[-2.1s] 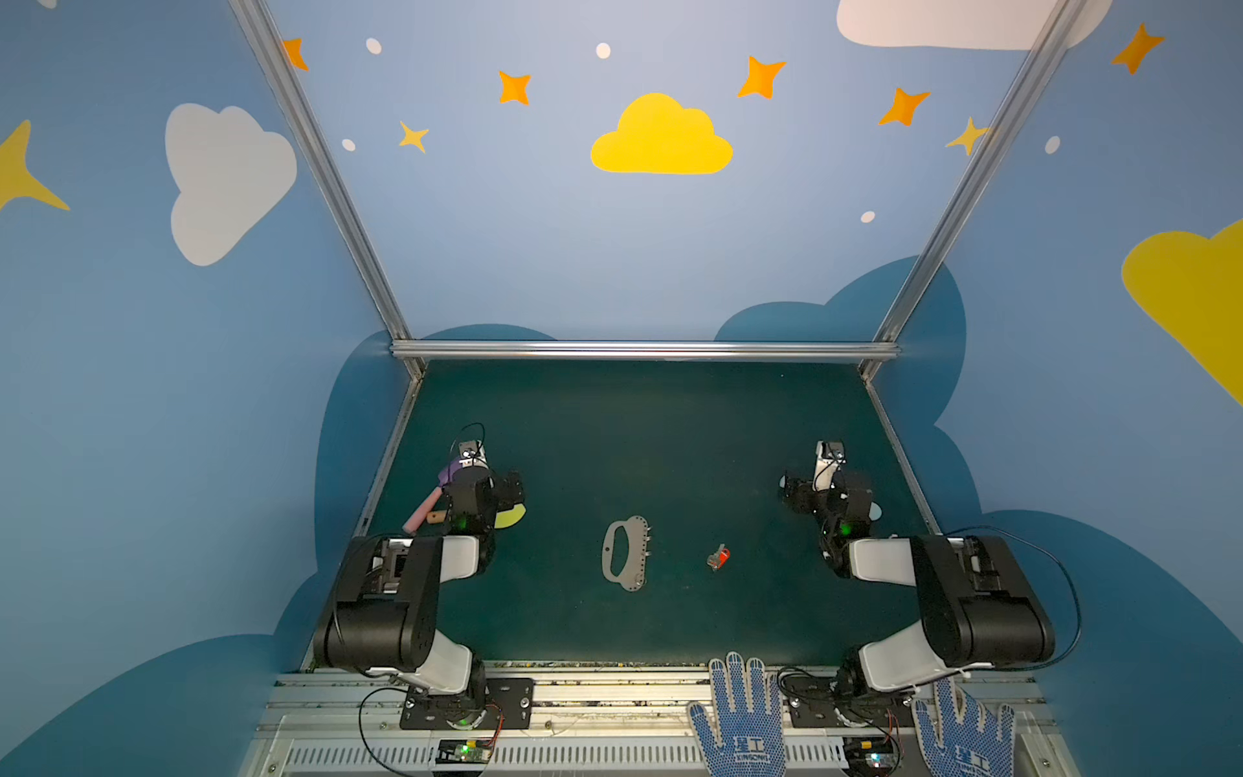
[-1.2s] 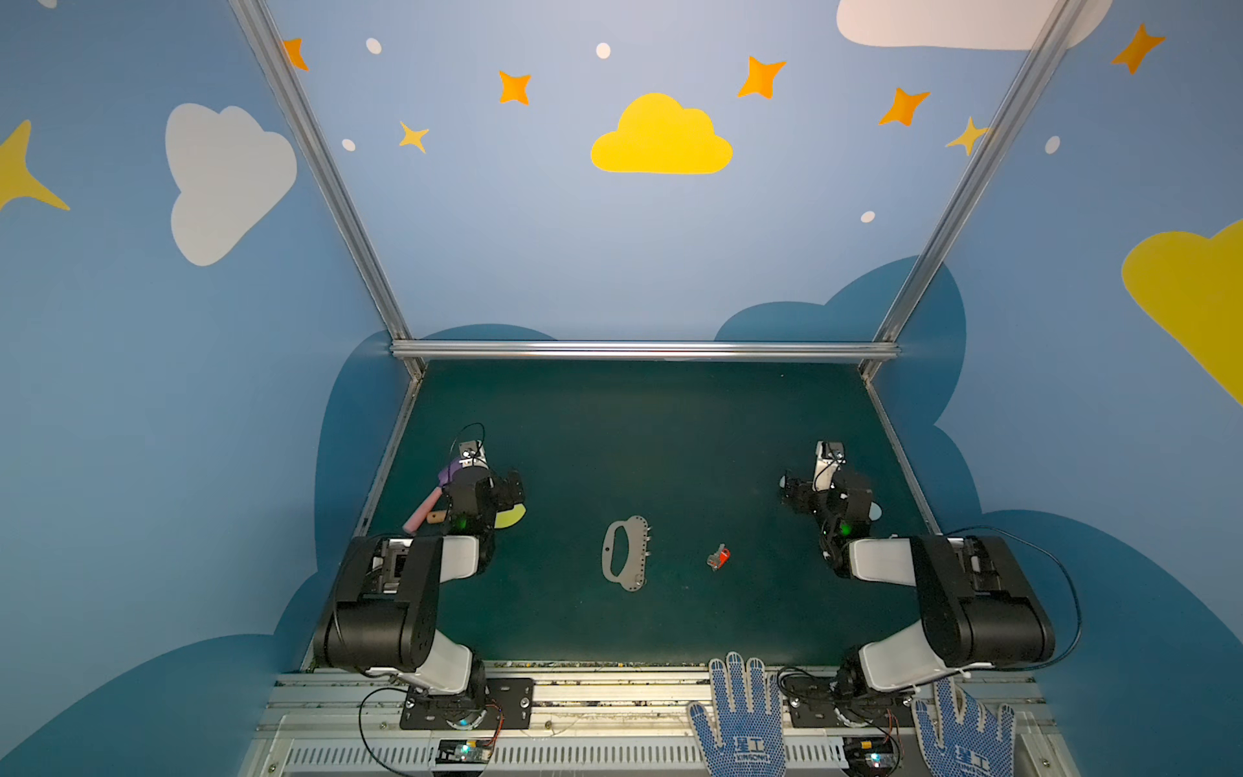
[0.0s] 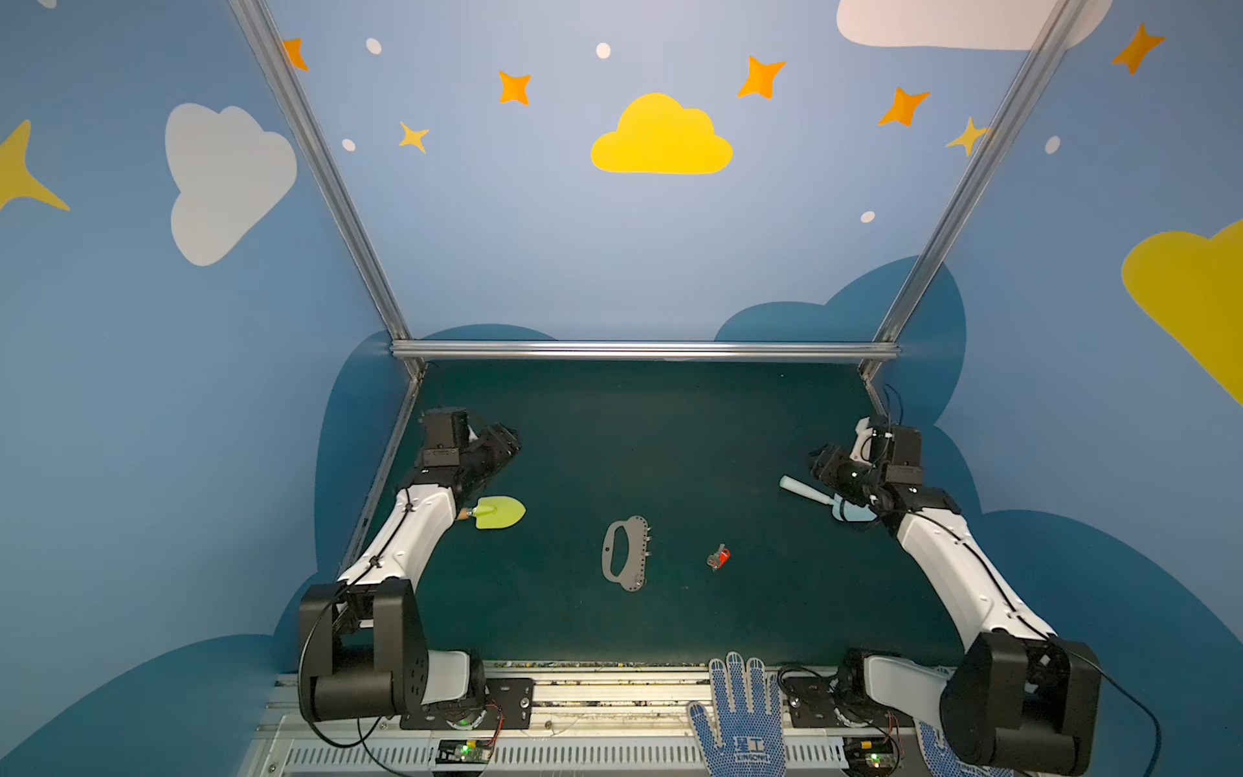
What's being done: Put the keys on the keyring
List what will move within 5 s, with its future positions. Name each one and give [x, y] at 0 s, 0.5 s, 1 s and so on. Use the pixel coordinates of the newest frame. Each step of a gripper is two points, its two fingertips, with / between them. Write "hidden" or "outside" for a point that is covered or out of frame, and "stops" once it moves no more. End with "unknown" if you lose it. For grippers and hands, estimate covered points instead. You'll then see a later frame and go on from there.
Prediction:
left gripper: [517, 451]/[511, 433] [614, 528]/[627, 513] [644, 545]/[658, 532] [671, 547]/[689, 538] [696, 549]/[719, 543] [702, 557]/[727, 549] [706, 558]/[729, 550] [707, 554]/[732, 546] [709, 554]/[730, 548] [702, 523]/[723, 517] [685, 477]/[701, 471]
right gripper: [812, 468]/[818, 453] [736, 536]/[736, 523] [712, 554]/[709, 542] [736, 556]/[732, 543] [770, 556]/[764, 542] [772, 556]/[766, 542] [773, 556]/[768, 543] [775, 557]/[769, 546] [777, 557]/[771, 546] [763, 535]/[760, 524] [741, 492]/[742, 482]

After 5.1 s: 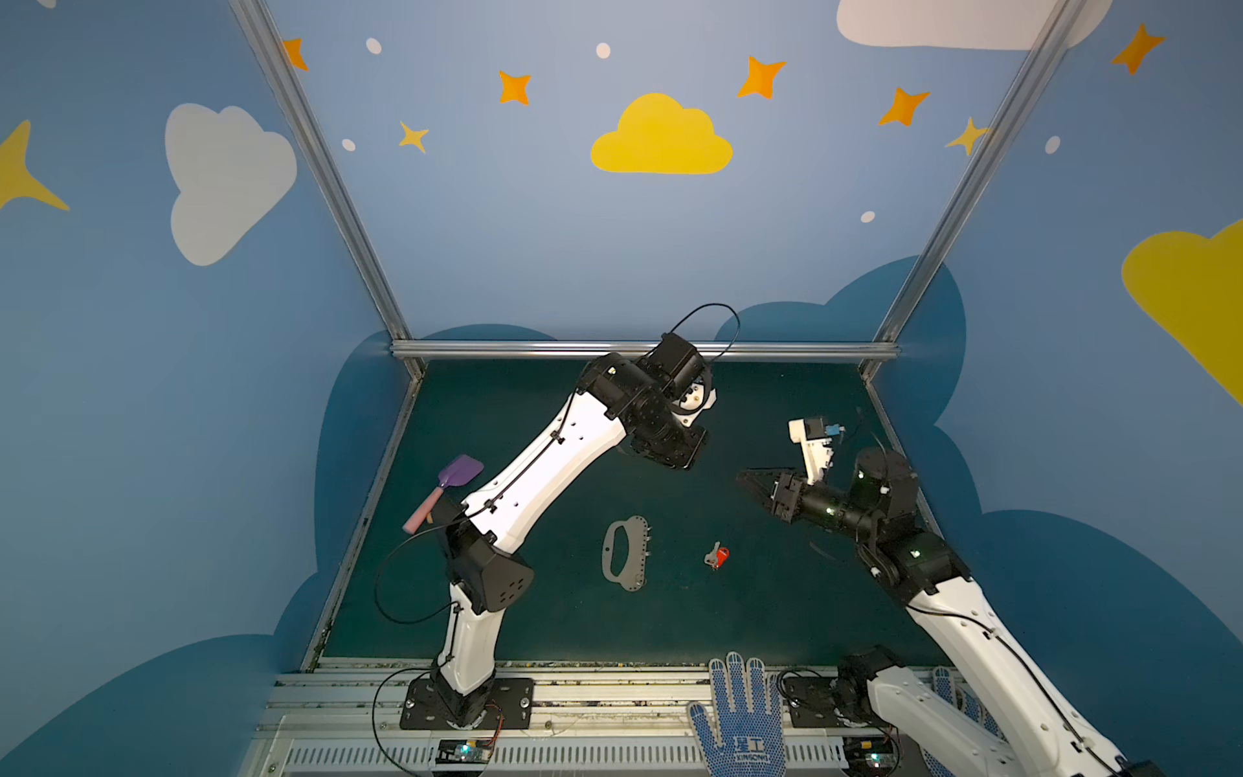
key with red tag: [717, 557] [717, 557] [717, 557] [717, 557] [716, 555] [699, 528] [710, 509] [721, 489] [729, 473] stops
left gripper: [682, 468]/[697, 462] [688, 506]/[705, 500] [702, 537]/[724, 532] [711, 547]/[728, 543] [713, 546]/[721, 544] [704, 514]/[710, 512] [714, 494]/[719, 491] [724, 474]/[727, 471] [732, 458]/[734, 455] stops
right gripper: [736, 484]/[738, 474] [763, 507]/[762, 495] [790, 534]/[788, 520] [796, 541]/[794, 527] [795, 541]/[794, 528] [773, 533]/[773, 521] [761, 509]/[761, 497] [749, 485]/[749, 472] [739, 466]/[740, 453] stops

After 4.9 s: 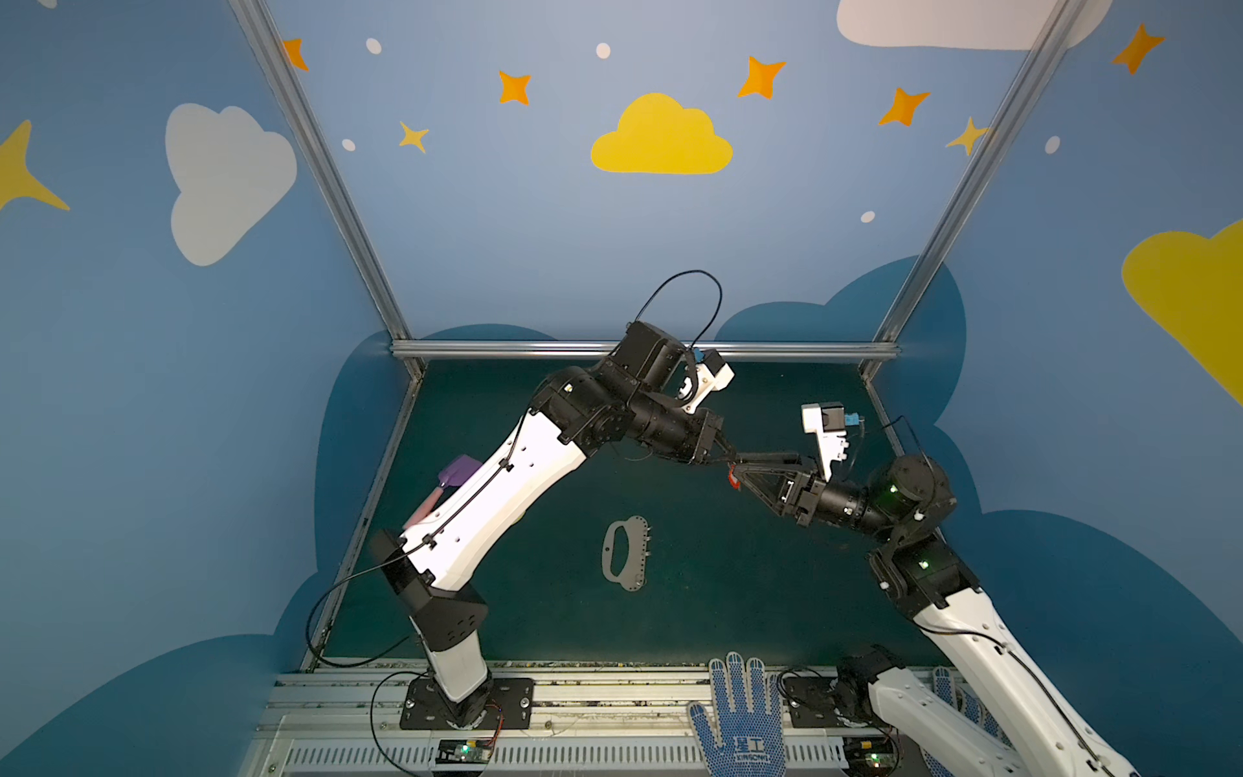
key with red tag: [734, 476] [723, 474] [723, 486] [701, 544] [705, 532] [707, 531] [706, 532] [715, 528] [721, 526] [719, 523] [724, 515]
left gripper: [734, 462]/[736, 458] [728, 464]/[730, 460] [724, 482]/[726, 478] [697, 530]/[701, 526] [701, 526]/[705, 523] [705, 524]/[709, 520] [708, 523]/[712, 519] [714, 523]/[717, 519] stops
right gripper: [734, 472]/[738, 456] [730, 480]/[738, 464] [732, 482]/[736, 470] [740, 534]/[742, 524] [715, 548]/[717, 540] [712, 531]/[714, 522] [708, 526]/[710, 517] [714, 526]/[718, 516] [721, 524]/[724, 515] [726, 520]/[730, 512] [726, 514]/[728, 507]

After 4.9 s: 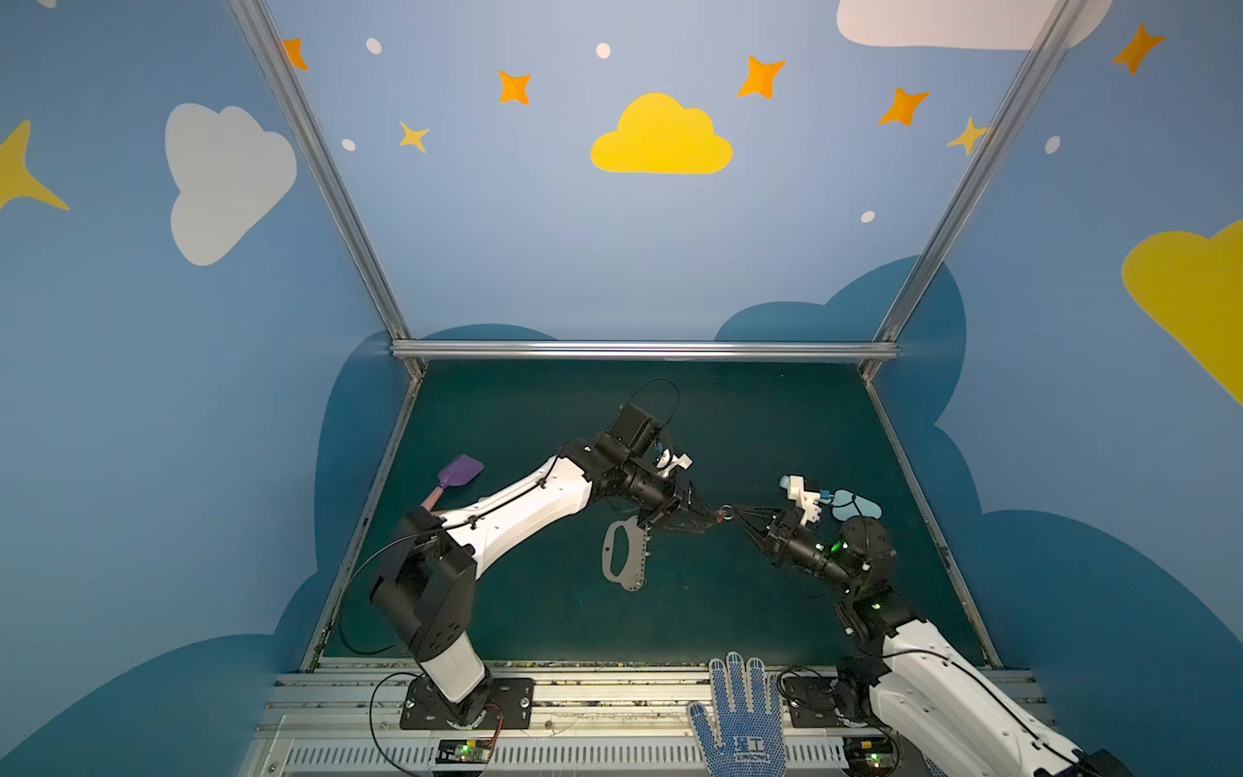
key with red tag: [724, 515] [719, 517] [722, 520] [724, 521] [728, 515] [730, 507] [707, 519] [691, 535] [697, 534] stops
left gripper: [719, 523]/[721, 517] [726, 519]/[728, 513] [726, 520]/[728, 515] [726, 523]/[728, 517] [726, 519]/[728, 513] [726, 513]/[728, 507] [702, 525]/[706, 520] [685, 540]/[690, 536] [688, 537]/[694, 533] stops
right gripper: [726, 515]/[728, 507] [726, 513]/[728, 507] [726, 516]/[728, 510] [726, 515]/[728, 509] [726, 513]/[728, 507] [728, 513]/[732, 507] [722, 519]/[725, 511] [714, 521]/[716, 514] [703, 530]/[705, 524] stops

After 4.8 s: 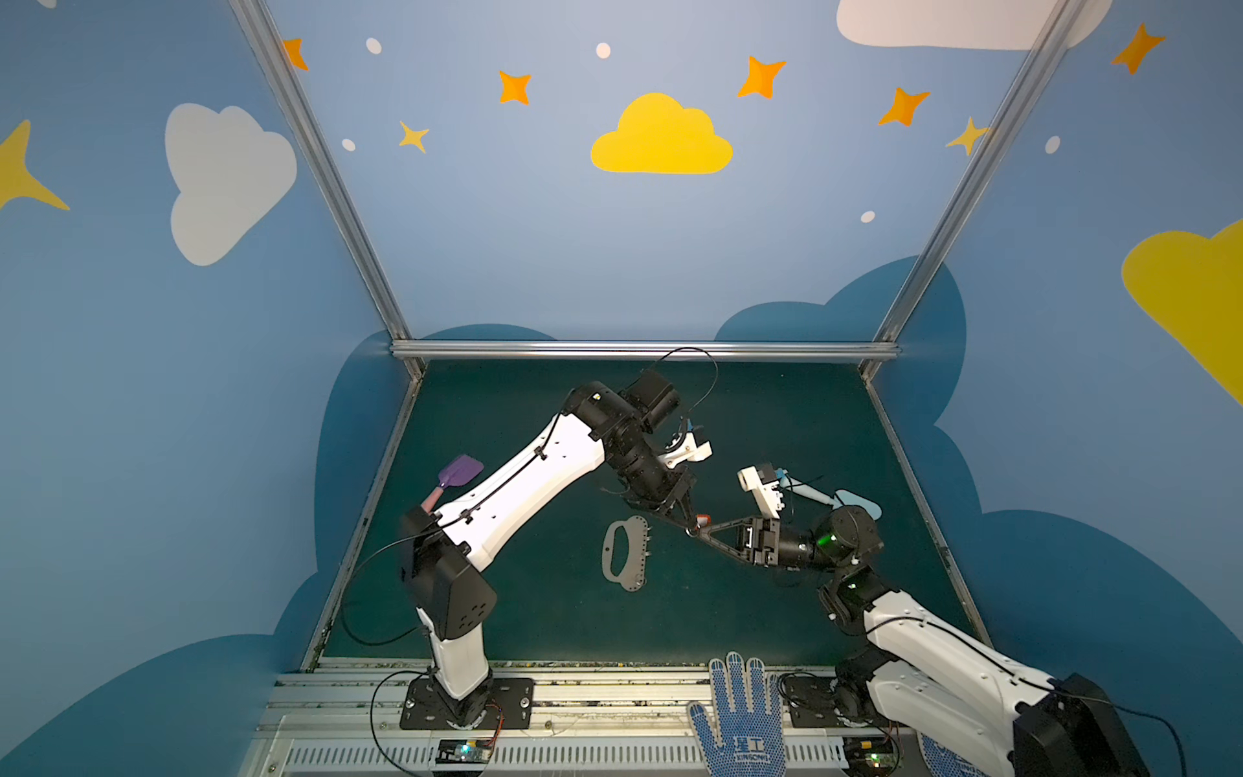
left gripper: [691, 528]/[697, 524] [691, 531]/[697, 528] [689, 532]/[695, 528] [687, 532]/[693, 527] [684, 521]/[692, 514] [665, 508]/[676, 497] [639, 503]/[652, 490] [633, 514]/[647, 500] [632, 539]/[648, 523] [623, 563]/[645, 548] [619, 567]/[642, 551]

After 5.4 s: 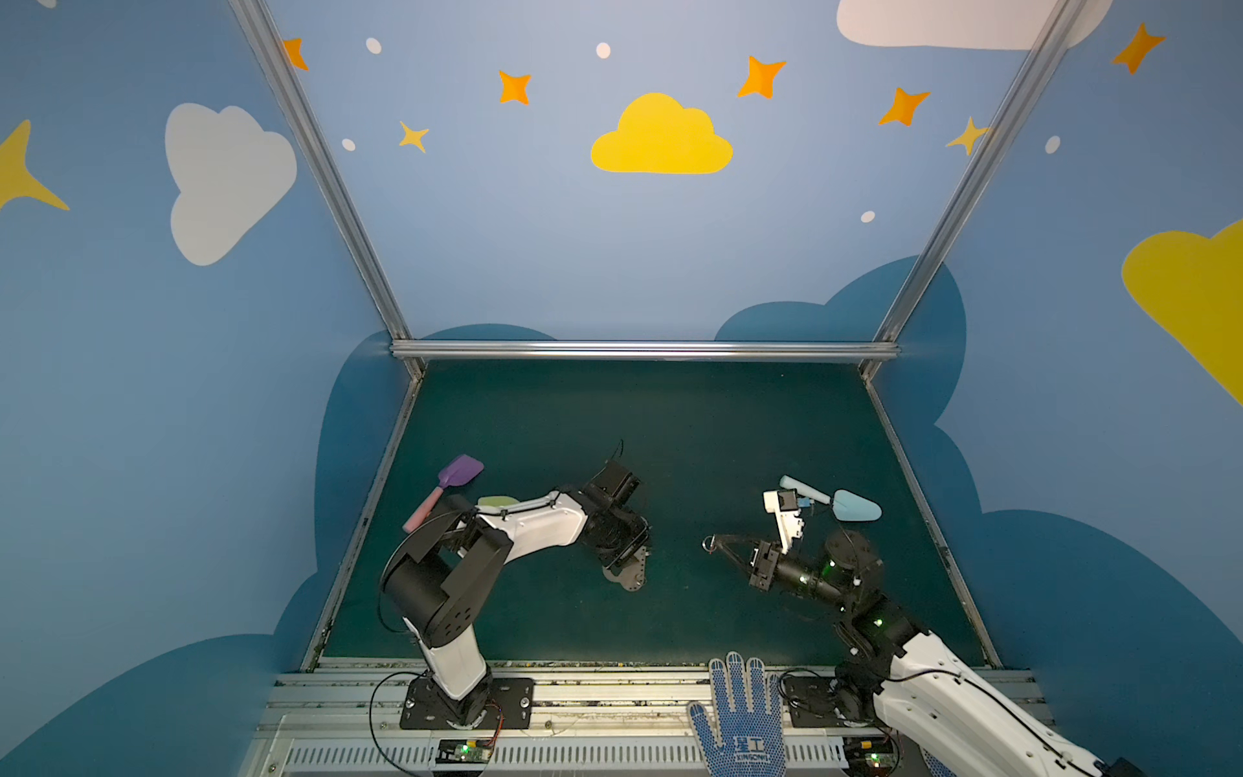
key with red tag: [713, 542] [714, 541] [712, 541] [702, 537] [688, 528] [668, 520] [660, 518] stops
grey keyring holder plate: [625, 554] [627, 552] [631, 536] [633, 521] [633, 521] [634, 520] [638, 518] [641, 515] stops
left gripper: [616, 569]/[639, 554] [618, 566]/[634, 554] [622, 547]/[634, 538] [623, 531]/[635, 523] [623, 532]/[635, 523] [624, 534]/[636, 522] [626, 531]/[638, 520] stops
right gripper: [711, 542]/[713, 536] [712, 541]/[714, 535] [710, 542]/[712, 536] [701, 539]/[703, 534] [688, 530]/[690, 524] [668, 522]/[670, 516] [660, 520]/[662, 514] [659, 519]/[661, 513] [659, 517]/[661, 511] stops

